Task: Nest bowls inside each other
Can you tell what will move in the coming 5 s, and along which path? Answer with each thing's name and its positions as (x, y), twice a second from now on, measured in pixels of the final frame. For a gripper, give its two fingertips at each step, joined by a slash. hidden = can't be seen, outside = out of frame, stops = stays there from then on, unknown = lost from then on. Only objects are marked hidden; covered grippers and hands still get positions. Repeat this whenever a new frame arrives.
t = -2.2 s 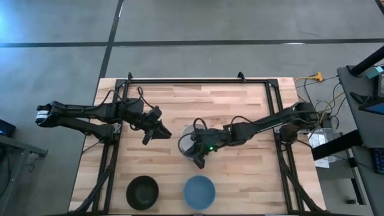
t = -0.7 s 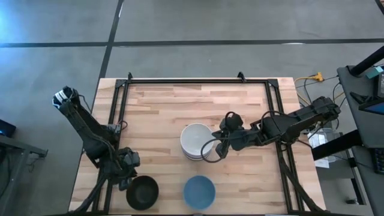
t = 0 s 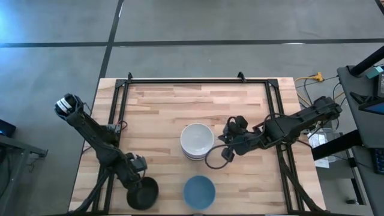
black bowl: (142, 193) (145, 197) (144, 197) (143, 197) (159, 178) (183, 151) (202, 134) (202, 137) (200, 138) (198, 138) (195, 137)
robot's left gripper: (139, 179)/(139, 181) (138, 179)/(140, 183) (139, 180)/(141, 186) (140, 186)/(141, 187) (149, 178)/(149, 178) (181, 138)/(181, 138) (196, 124)/(196, 124) (194, 130)/(194, 130) (190, 128)/(190, 128) (187, 130)/(187, 130) (185, 128)/(189, 131)
robot's right gripper: (218, 137)/(218, 137) (223, 135)/(223, 135) (223, 136)/(223, 136) (224, 140)/(224, 140) (225, 139)/(225, 139) (233, 142)/(233, 142) (247, 138)/(247, 138) (252, 134)/(252, 134) (252, 136)/(252, 136) (252, 136)/(252, 136) (249, 138)/(249, 138)

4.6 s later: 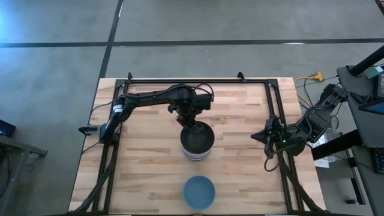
robot's left gripper: (187, 130)/(187, 130) (185, 128)/(189, 132) (183, 122)/(188, 127) (177, 115)/(183, 121) (184, 126)/(185, 130) (179, 130)/(180, 132) (187, 124)/(188, 127) (195, 127)/(196, 129) (187, 134)/(187, 136) (182, 146)/(182, 147) (183, 145)/(183, 147)
robot's right gripper: (251, 136)/(251, 136) (249, 139)/(249, 139) (248, 140)/(248, 140) (246, 142)/(246, 142) (239, 140)/(239, 140) (232, 141)/(232, 141) (228, 133)/(228, 133) (208, 127)/(208, 127) (205, 130)/(205, 130) (205, 121)/(205, 121) (203, 122)/(203, 122)

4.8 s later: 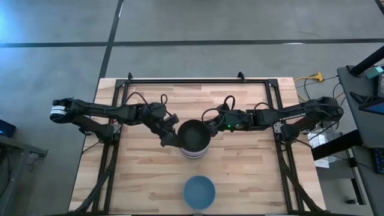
blue bowl: (199, 193) (199, 193) (199, 193) (199, 193) (199, 193) (200, 193) (195, 165) (190, 137) (192, 117) (194, 129) (193, 136)
robot's left gripper: (183, 145)/(183, 147) (182, 146)/(182, 148) (169, 141)/(168, 143) (157, 141)/(154, 144) (154, 151)/(152, 153) (160, 151)/(158, 153) (160, 150)/(158, 152) (161, 149)/(158, 152) (157, 148)/(154, 150) (160, 149)/(157, 151) (161, 150)/(159, 152)
robot's right gripper: (203, 122)/(203, 122) (206, 126)/(206, 126) (217, 162)/(217, 162) (205, 184)/(205, 180) (205, 185)/(209, 177) (209, 184)/(210, 183) (211, 166)/(211, 166) (199, 126)/(199, 126) (203, 112)/(203, 112) (206, 121)/(206, 121) (204, 128)/(204, 128)

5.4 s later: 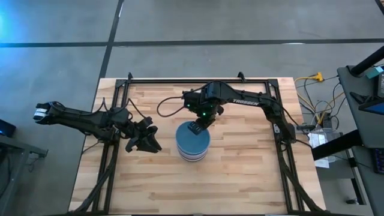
robot's left gripper: (161, 150)/(159, 152) (162, 149)/(159, 151) (176, 140)/(173, 142) (188, 142)/(185, 144) (181, 138)/(178, 141) (164, 97)/(161, 102) (131, 88)/(130, 92) (139, 104)/(138, 107) (153, 128)/(152, 129) (155, 140)/(153, 142) (156, 139)/(155, 143)
robot's right gripper: (203, 130)/(203, 129) (202, 130)/(205, 127) (204, 119)/(208, 114) (203, 130)/(204, 128) (206, 140)/(206, 138) (253, 89)/(252, 86) (283, 85)/(282, 84) (273, 97)/(273, 96) (247, 116)/(247, 115) (241, 122)/(241, 121) (241, 123)/(241, 122)

